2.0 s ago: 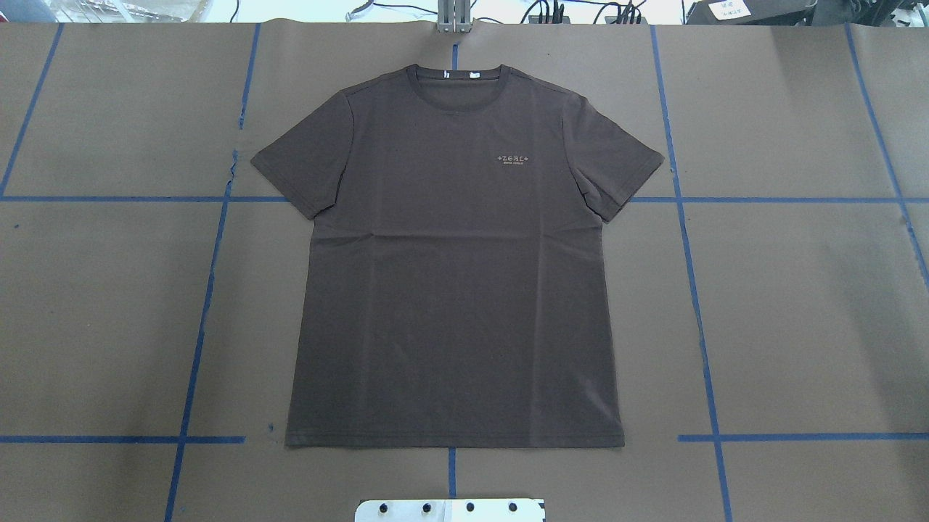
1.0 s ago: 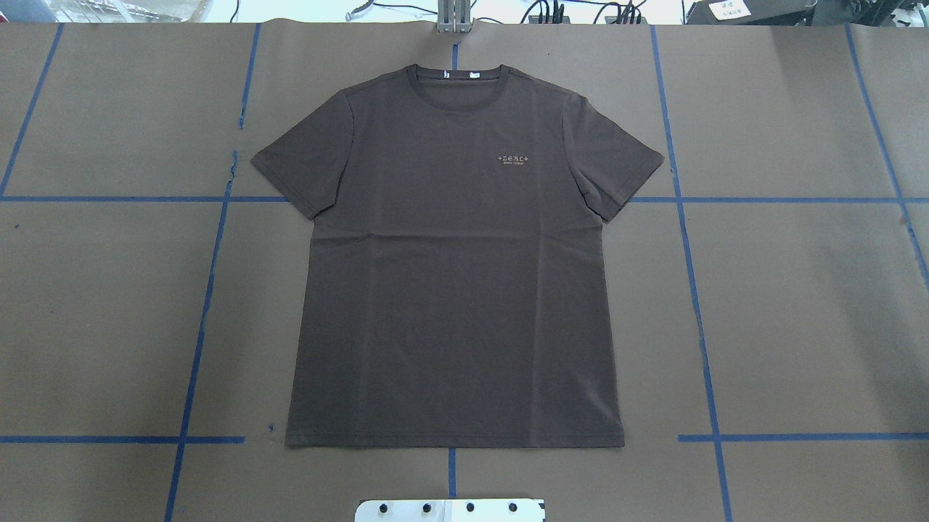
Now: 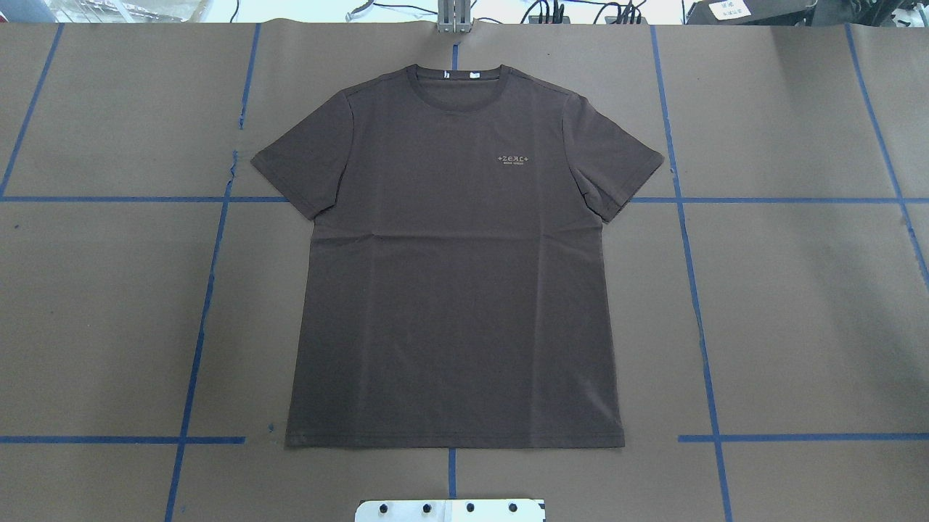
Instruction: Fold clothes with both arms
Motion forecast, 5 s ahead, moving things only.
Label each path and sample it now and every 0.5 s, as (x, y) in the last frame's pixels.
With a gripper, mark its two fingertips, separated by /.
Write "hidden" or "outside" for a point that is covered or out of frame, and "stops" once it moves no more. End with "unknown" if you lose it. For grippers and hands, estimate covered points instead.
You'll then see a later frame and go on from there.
robot's left gripper: outside (29, 55)/(74, 88) (55, 65)/(97, 98) stops
robot's right gripper: outside (804, 50)/(860, 53) (692, 63)/(734, 70) (652, 116)/(685, 120) (643, 149)/(673, 151) (641, 157)/(669, 158) (654, 158)/(656, 158) (639, 146)/(639, 146) (589, 129)/(589, 129) (551, 136)/(551, 136) (542, 135)/(544, 135)

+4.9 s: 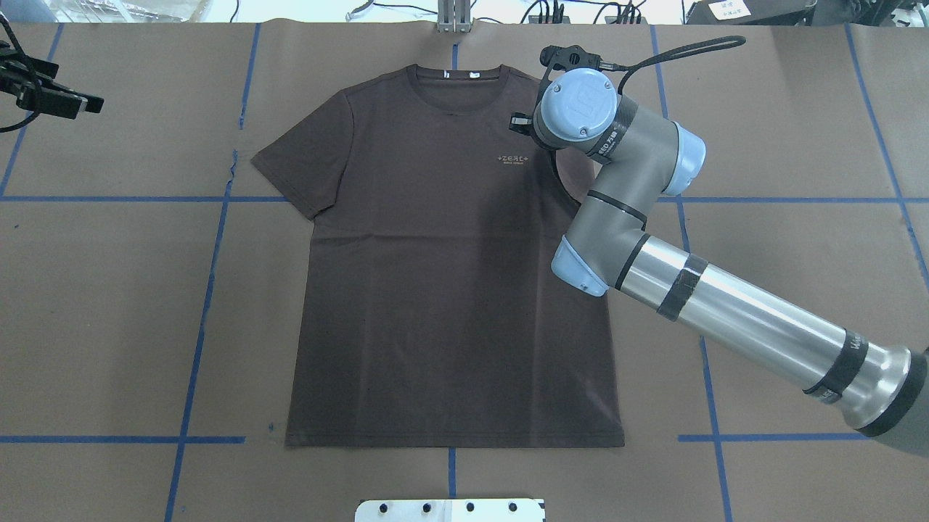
robot's left gripper: (57, 72)/(98, 104) (58, 73)/(99, 105) (121, 95)/(164, 121) (212, 136)/(246, 137) (235, 133)/(263, 131) (246, 139)/(272, 138) (247, 140)/(273, 140) (247, 143)/(273, 144) (251, 155)/(275, 156) (258, 156)/(275, 157) (278, 152)/(279, 152)
robot's right gripper: (543, 135)/(544, 135) (517, 117)/(548, 124) (565, 74)/(619, 79) (700, 56)/(753, 57) (730, 62)/(783, 62) stops

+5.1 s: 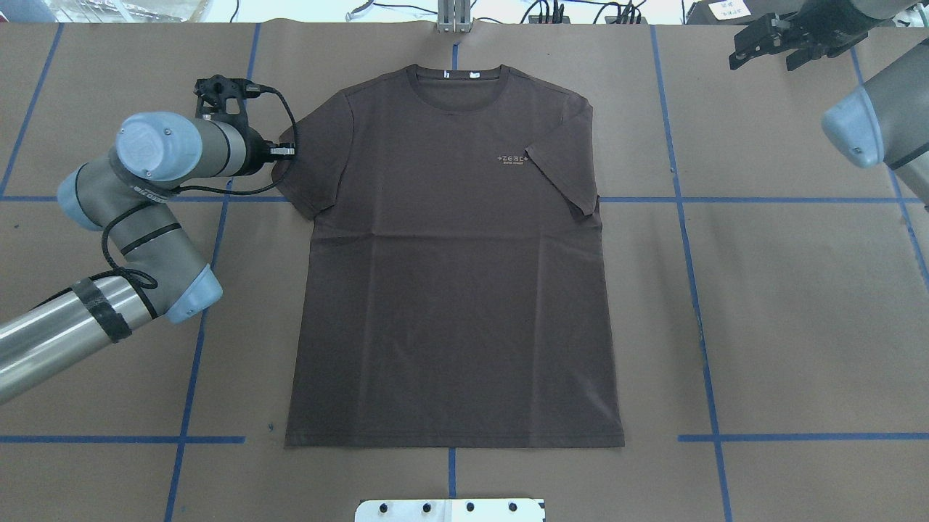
robot's left gripper: (284, 153)/(285, 153) (338, 163)/(339, 162) (367, 159)/(368, 159) (377, 154)/(378, 154) (360, 153)/(387, 154) (325, 181)/(374, 187) (312, 263)/(361, 270) (290, 372)/(338, 374) (286, 433)/(313, 432) (282, 442)/(308, 442) (284, 444)/(305, 444)
robot's right gripper: (733, 65)/(786, 65) (731, 66)/(784, 66) (730, 65)/(783, 66) (730, 65)/(783, 66) (722, 75)/(775, 75) (696, 129)/(750, 134) (650, 268)/(707, 278) (626, 360)/(684, 370) (627, 371)/(684, 381) stops

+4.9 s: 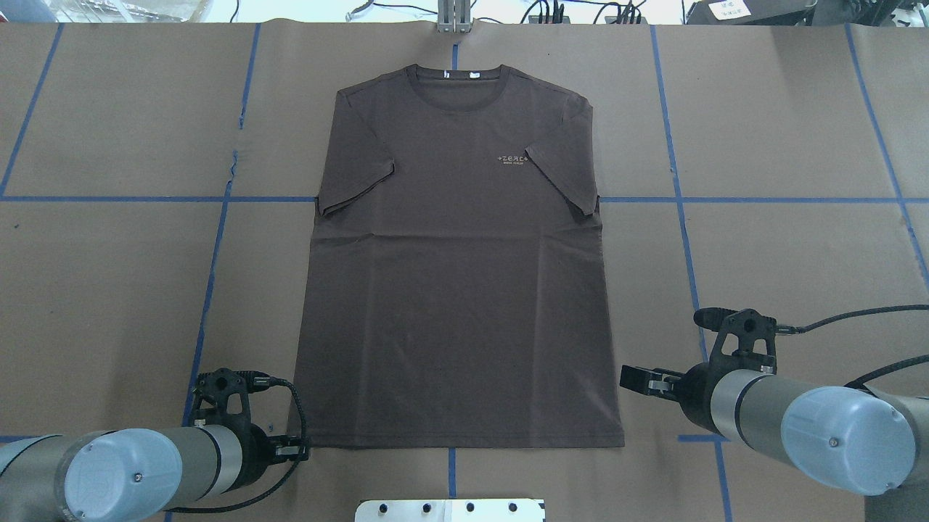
dark brown T-shirt: (456, 261) (456, 261) (456, 261) (456, 261) (456, 261) (456, 261) (456, 261) (456, 261) (457, 268) (459, 302) (459, 289)
robot's left gripper: (284, 444)/(305, 444) (295, 444)/(296, 444) (300, 442)/(301, 442) (309, 431)/(309, 431) (311, 422)/(312, 422) (310, 420)/(311, 420) (310, 420)/(310, 420) (310, 417)/(311, 417) (309, 422)/(310, 422) (272, 466)/(273, 466) (286, 396)/(286, 396)
robot's right gripper: (628, 373)/(685, 382) (628, 372)/(685, 382) (623, 379)/(678, 392) (608, 409)/(663, 428) (609, 428)/(646, 443) (600, 435)/(635, 449) (602, 439)/(630, 450) (614, 435)/(615, 436) (616, 423)/(617, 423) (645, 447)/(646, 447) (635, 384)/(637, 385)

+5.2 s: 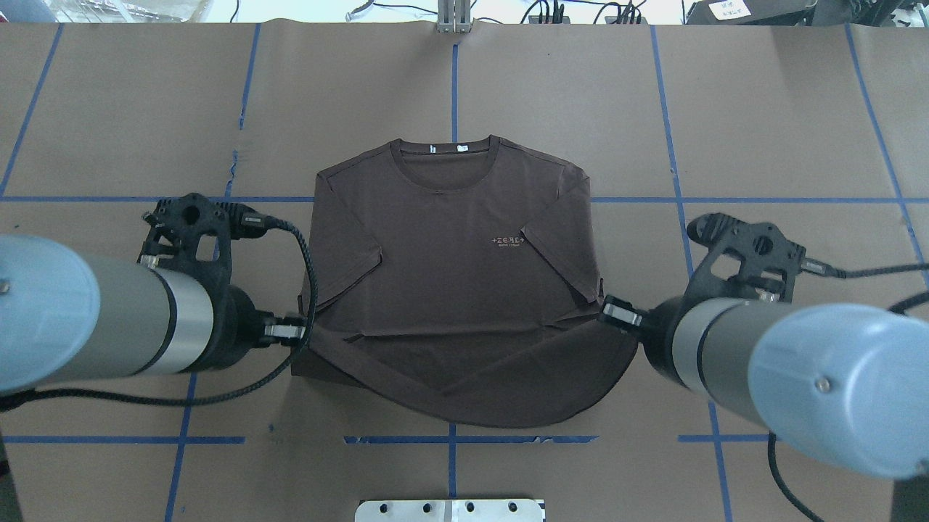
dark brown T-shirt: (459, 283) (458, 246) (456, 242) (456, 238) stops
robot's left gripper: (289, 331)/(290, 331) (305, 212)/(306, 212) (327, 166)/(327, 166) (326, 159)/(326, 159) (318, 150)/(319, 150) (310, 153)/(314, 154) (270, 162)/(315, 176) (269, 253)/(300, 256) (291, 299)/(312, 300) (298, 313)/(318, 313) (308, 318)/(309, 318)
robot's right gripper: (632, 326)/(634, 327) (616, 207)/(618, 208) (582, 172)/(583, 172) (592, 151)/(592, 152) (601, 151)/(601, 152) (593, 156)/(605, 160) (577, 137)/(623, 148) (580, 135)/(632, 147) (583, 136)/(635, 147) stops

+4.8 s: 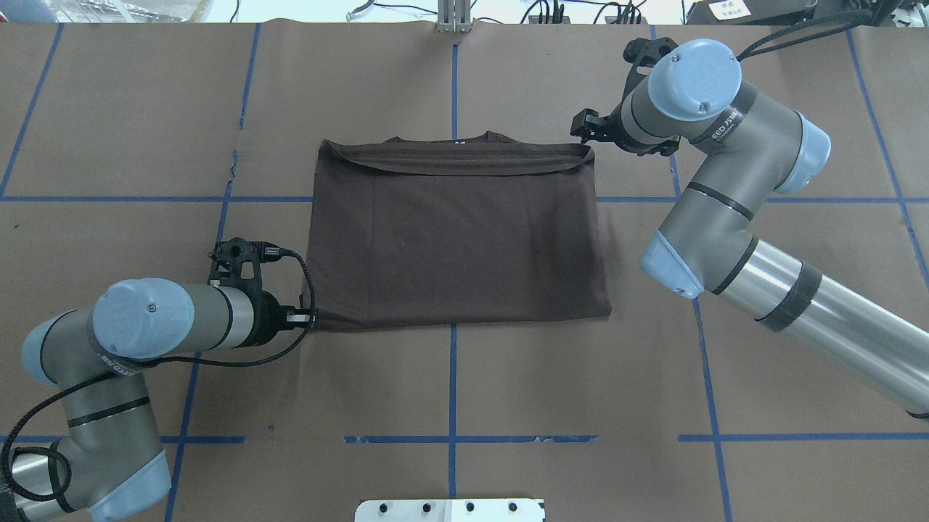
dark brown T-shirt: (456, 233) (452, 231) (426, 216) (407, 201) (388, 181) (376, 170) stops
robot's left gripper: (305, 317)/(314, 317) (304, 313)/(305, 313) (256, 224)/(256, 224) (260, 124)/(260, 124) (245, 87)/(246, 87) (233, 87)/(263, 96) (229, 96)/(275, 110) (238, 107)/(284, 119) stops
robot's right gripper: (587, 139)/(638, 150) (586, 140)/(638, 151) (586, 141)/(637, 152) (584, 141)/(636, 153) (577, 144)/(628, 155) (534, 138)/(584, 154) (470, 139)/(499, 150) (462, 157)/(482, 163) (473, 162)/(490, 165) (477, 165)/(497, 168) (475, 169)/(494, 173)

